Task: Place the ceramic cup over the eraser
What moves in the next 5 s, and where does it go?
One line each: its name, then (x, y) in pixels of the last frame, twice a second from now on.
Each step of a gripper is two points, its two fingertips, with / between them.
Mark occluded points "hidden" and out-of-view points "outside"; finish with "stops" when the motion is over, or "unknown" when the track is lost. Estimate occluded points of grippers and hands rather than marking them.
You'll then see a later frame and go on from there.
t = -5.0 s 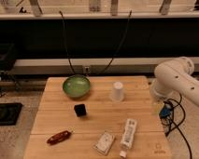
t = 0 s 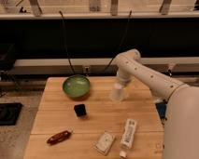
robot's right gripper: (125, 99)/(116, 85) (124, 99)/(115, 85) (125, 99)/(115, 85) (124, 99)/(114, 85) (123, 98)/(114, 87) (120, 95)/(117, 90) (119, 93)/(118, 91) stops

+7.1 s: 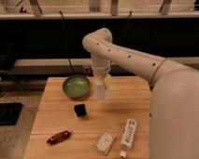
white cup: (101, 90) (96, 92) (89, 96) (88, 94) (85, 96) (82, 99) (80, 102) (81, 105) (83, 107) (84, 108) (82, 110)
robot's right gripper: (103, 88)/(101, 87) (97, 90)/(96, 89) (90, 93)/(88, 92) (90, 91)/(89, 90) (87, 91)/(85, 90) (83, 95)/(81, 94) (81, 98)/(80, 97) (81, 101)/(79, 100) (85, 103)/(81, 101) (91, 106)/(77, 100) (94, 108)/(75, 100)

